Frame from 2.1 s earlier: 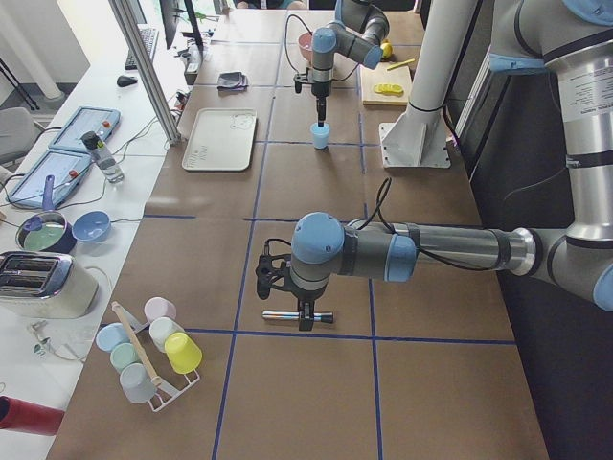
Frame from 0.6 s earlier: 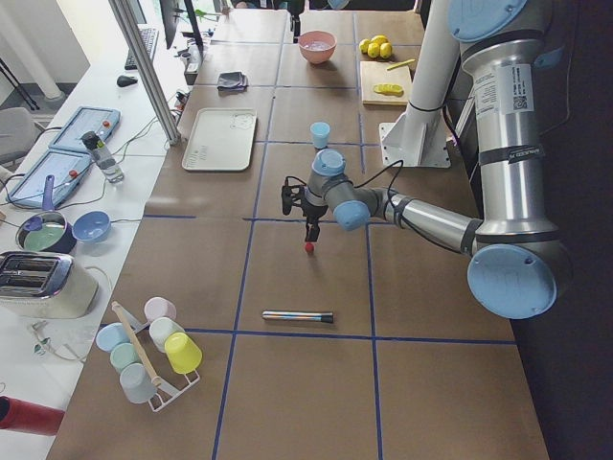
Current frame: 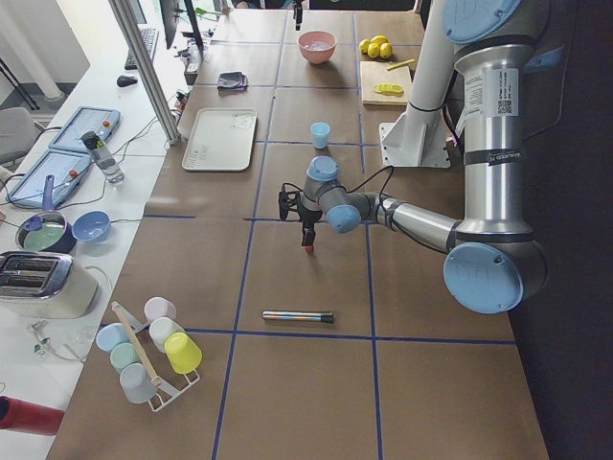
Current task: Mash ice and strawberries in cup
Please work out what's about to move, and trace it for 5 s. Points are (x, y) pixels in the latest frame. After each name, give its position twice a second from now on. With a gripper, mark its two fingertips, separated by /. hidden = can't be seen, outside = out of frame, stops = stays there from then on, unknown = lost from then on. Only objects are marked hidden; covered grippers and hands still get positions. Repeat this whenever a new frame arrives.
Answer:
red strawberry: (309, 247) (309, 247) (309, 247) (310, 247) (310, 247) (310, 247) (320, 210) (322, 176) (323, 142) (323, 119) hidden
robot's left gripper: (305, 246)/(303, 224) (306, 256)/(304, 234) (306, 256)/(305, 236) (308, 255)/(307, 237) (309, 255)/(308, 240) (310, 252)/(310, 243) (318, 226)/(317, 217) (317, 160)/(316, 152) (325, 126)/(323, 119) stops
robot's right gripper: (297, 29)/(295, 18) (300, 22)/(298, 12) (301, 21)/(299, 12) (301, 21)/(299, 12) (301, 21)/(299, 12) (301, 21)/(299, 12) (300, 18)/(298, 9) (303, 14)/(301, 6) (305, 6)/outside (308, 2)/outside (308, 2)/outside

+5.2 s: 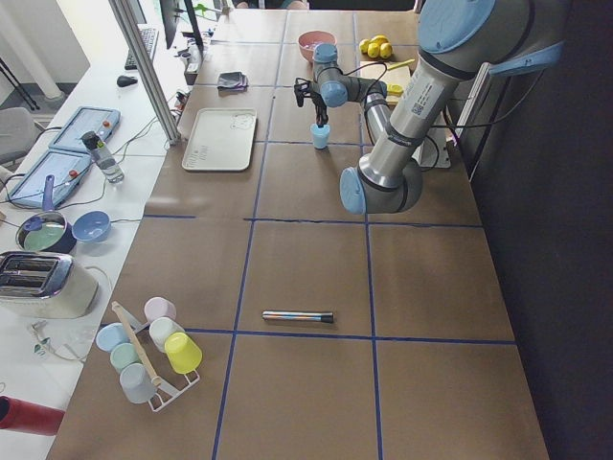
robot's left gripper: (321, 127)/(319, 121) (320, 129)/(318, 117) (321, 132)/(318, 115) (316, 141)/(317, 124) (301, 162)/(305, 145) (287, 202)/(294, 183) (272, 253)/(279, 228) (263, 303)/(269, 275) (268, 330)/(272, 301) (271, 339)/(271, 309) (279, 328)/(279, 300)

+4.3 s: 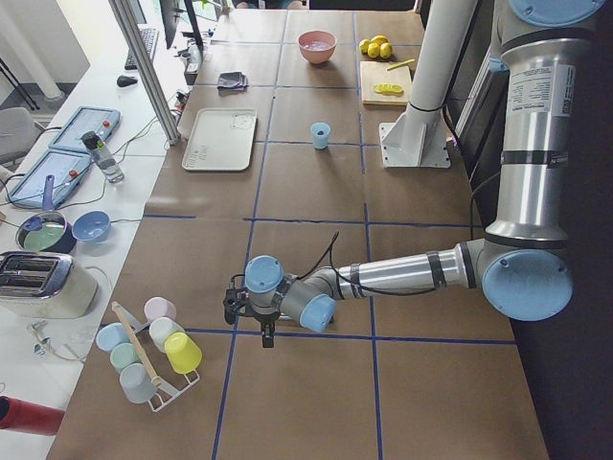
steel muddler with black tip: (298, 316) (298, 316) (298, 316) (298, 316) (298, 316) (298, 316) (298, 315) (295, 306) (289, 276) (278, 228) (265, 187)
robot's left gripper: (269, 340)/(270, 310) (278, 330)/(277, 302) (281, 329)/(282, 302) (282, 328)/(282, 303) (283, 328)/(283, 304) (284, 328)/(284, 305) (284, 326)/(284, 307) (283, 320)/(283, 311) (277, 290)/(278, 281) (266, 236)/(268, 227) (247, 184)/(251, 177)

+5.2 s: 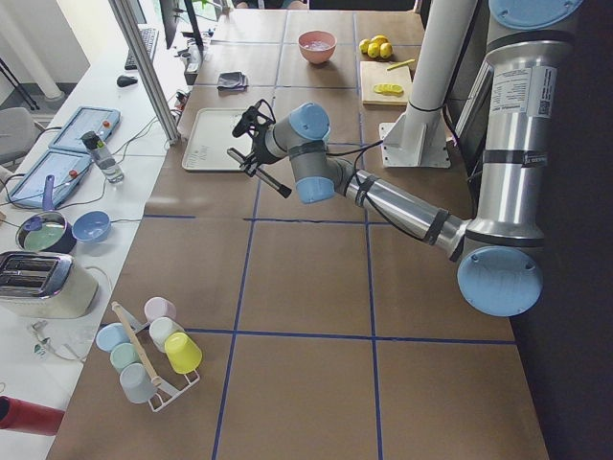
steel muddler with black tip: (260, 172) (260, 144) (277, 126) (294, 112) (305, 108) (316, 103) (318, 102) (318, 104) (316, 106) (315, 109) (314, 111)
robot's left gripper: (242, 166)/(247, 159) (243, 137)/(248, 131) (271, 116)/(276, 111) (283, 103)/(289, 98) (296, 90)/(301, 85) (310, 94)/(316, 90) (311, 94)/(316, 90) (310, 96)/(315, 92) (308, 94)/(314, 90) (306, 99)/(311, 95) (305, 102)/(310, 98)

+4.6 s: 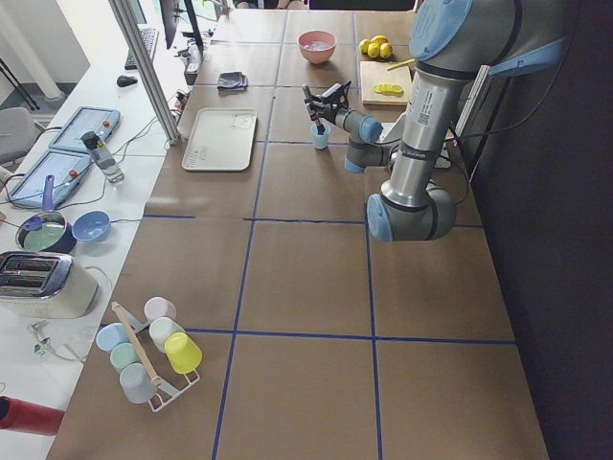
steel muddler with black tip: (314, 109) (314, 111) (314, 114) (313, 116) (313, 108) (294, 106) (271, 106) (255, 142) (256, 196) (271, 238) (281, 271)
robot's left gripper: (306, 100)/(311, 96) (304, 103)/(309, 99) (305, 106)/(310, 101) (305, 107)/(310, 103) (305, 98)/(310, 94) (298, 80)/(304, 76) (260, 87)/(265, 82) (229, 138)/(233, 131) (243, 194)/(245, 186) (262, 238)/(262, 230) (268, 275)/(269, 267)

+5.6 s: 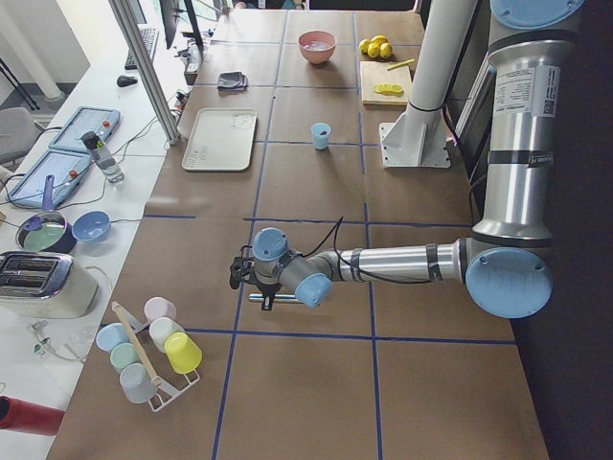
steel muddler with black tip: (284, 299) (288, 307) (291, 314) stops
robot's left gripper: (269, 302)/(271, 294) (275, 316)/(276, 308) (276, 320)/(277, 311) (272, 326)/(276, 300) (261, 327)/(267, 298) (267, 324)/(275, 292) (287, 345)/(291, 310) (287, 347)/(290, 311) (284, 350)/(287, 314) stops

